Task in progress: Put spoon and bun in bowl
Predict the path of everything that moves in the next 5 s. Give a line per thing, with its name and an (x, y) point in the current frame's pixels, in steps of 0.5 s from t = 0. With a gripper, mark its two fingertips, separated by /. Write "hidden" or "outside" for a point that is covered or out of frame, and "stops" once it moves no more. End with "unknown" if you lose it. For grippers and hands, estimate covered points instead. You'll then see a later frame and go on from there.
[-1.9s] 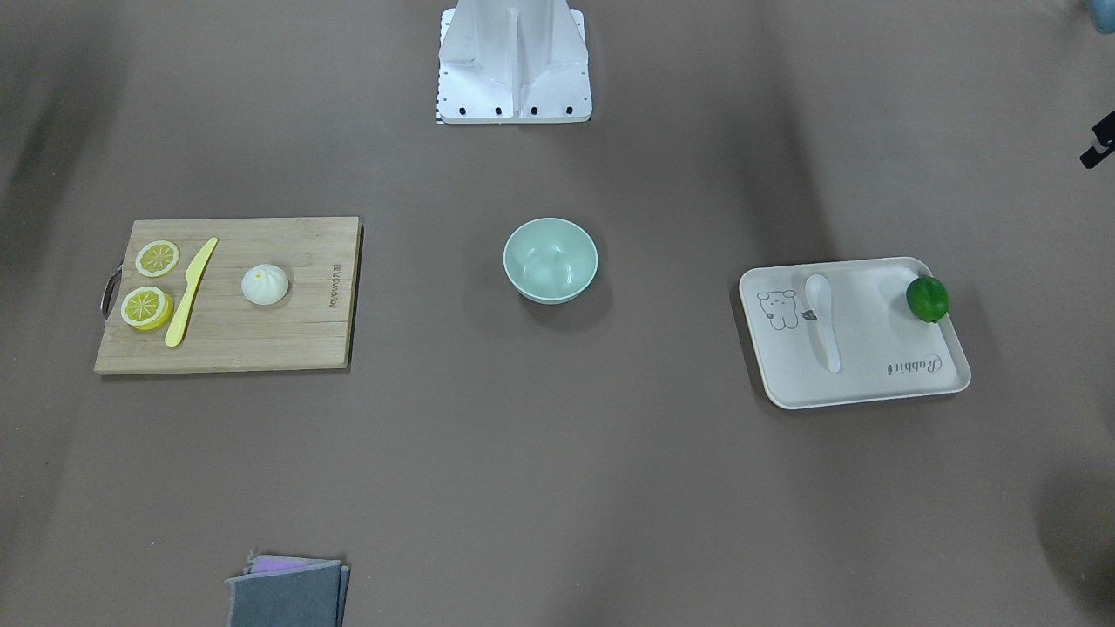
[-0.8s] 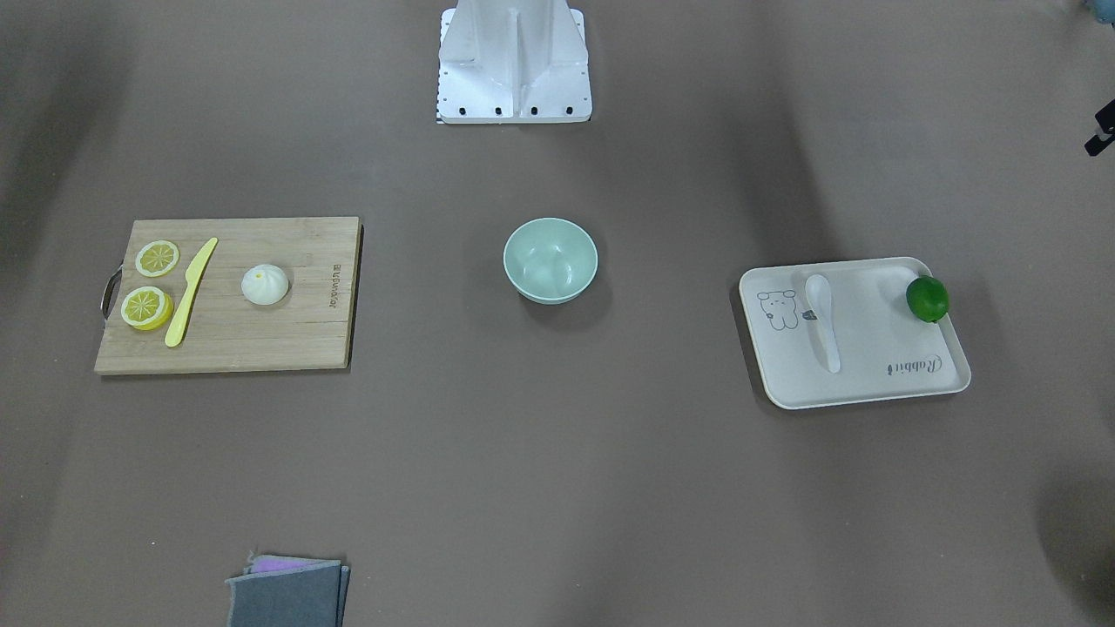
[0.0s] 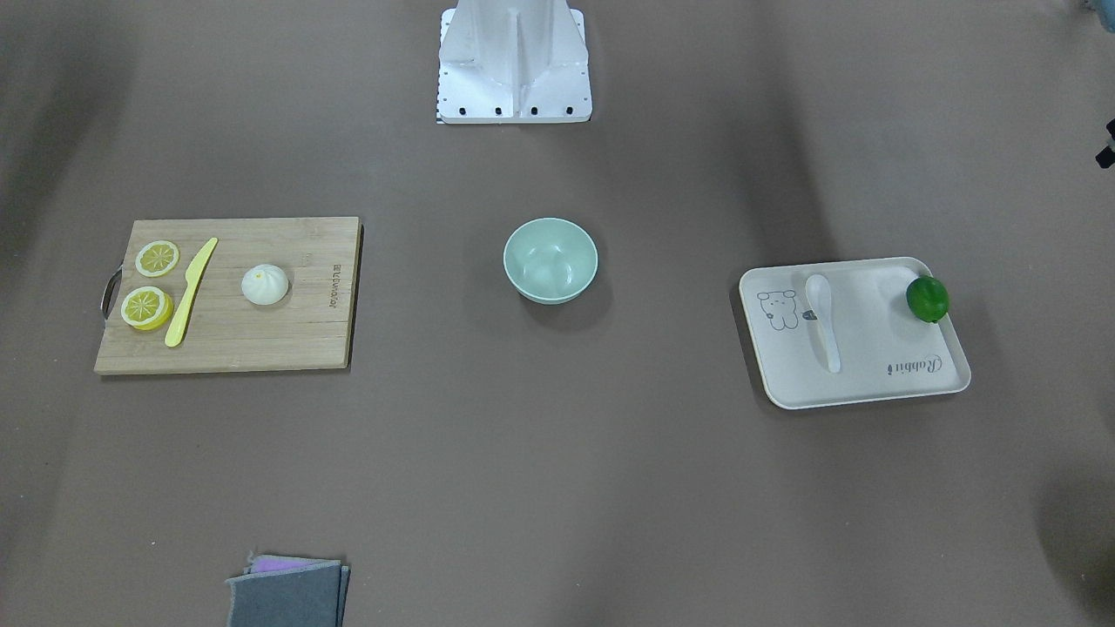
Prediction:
white spoon: (822, 320) (822, 320) (822, 320) (822, 320) (822, 320) hidden hidden hidden hidden (611, 279) (581, 281)
robot's left gripper: outside/(1103, 161) outside/(1104, 164) outside/(1103, 162) outside/(1064, 182) (969, 276)/(912, 269) (869, 333)/(818, 329) (833, 340)/(791, 336) (804, 333)/(800, 332) (735, 305)/(730, 304) (615, 282)/(610, 282) (573, 291)/(563, 289)
robot's right gripper: outside outside outside outside outside (64, 231)/(6, 247) (88, 243)/(28, 258) (112, 251)/(54, 261) (162, 264)/(102, 273) (247, 263)/(187, 272) (274, 266)/(215, 275)

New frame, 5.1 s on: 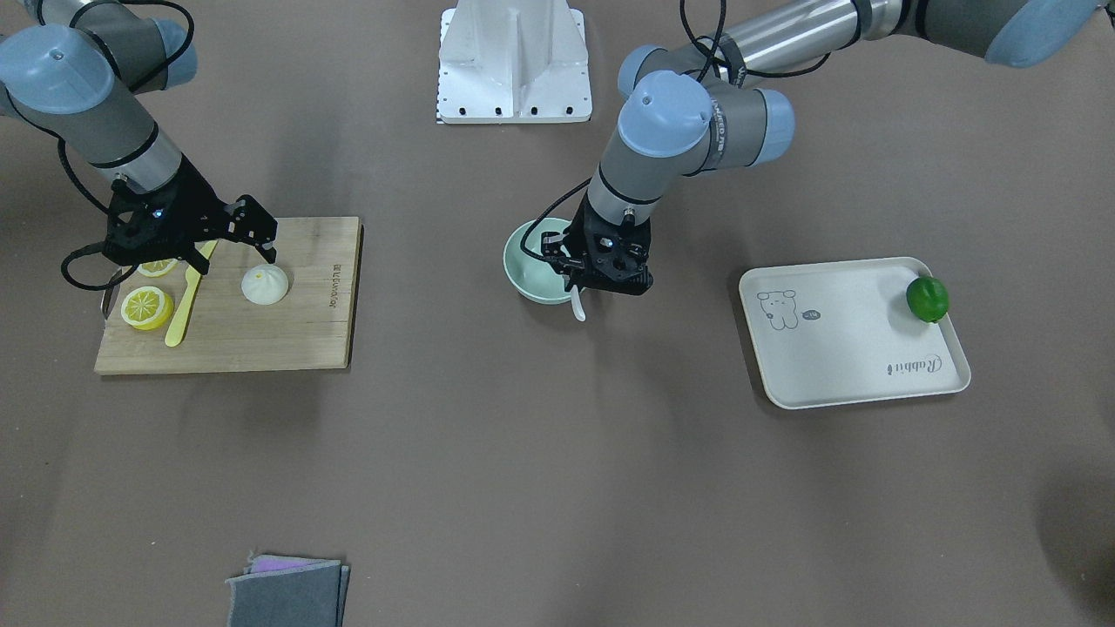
white bun: (265, 284) (265, 284) (287, 279) (352, 266) (460, 240) (521, 235) (534, 249) (542, 258) stops
robot's left gripper: (577, 293)/(555, 289) (609, 291)/(552, 281) (624, 291)/(565, 282) (665, 284)/(603, 274) (796, 284)/(734, 267) (834, 292)/(774, 272) (879, 308)/(816, 291) (1040, 277)/(970, 258) outside/(1057, 202) outside/(1074, 190) outside/(1077, 195)
robot's right gripper: (278, 270)/(220, 279) (281, 279)/(239, 285) (272, 278)/(253, 280) (318, 271)/(308, 272) (464, 233)/(456, 233) (534, 232)/(517, 232) (445, 247)/(385, 246) (145, 301)/(67, 308) outside outside outside

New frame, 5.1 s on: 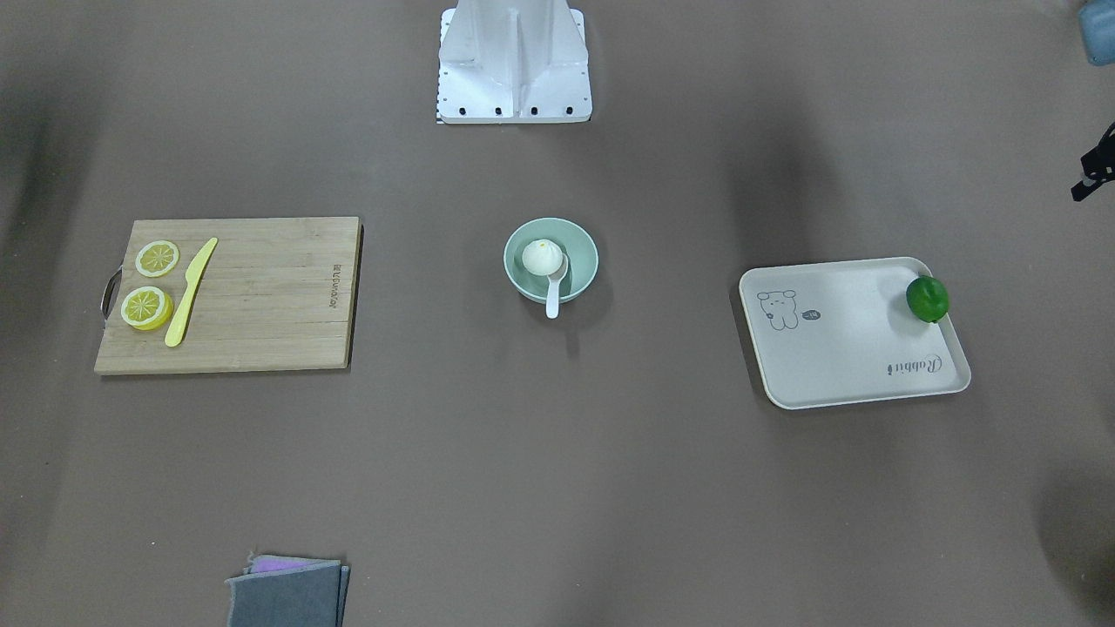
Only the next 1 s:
robot's left gripper: outside/(1077, 196) outside/(1080, 203) outside/(1091, 234)

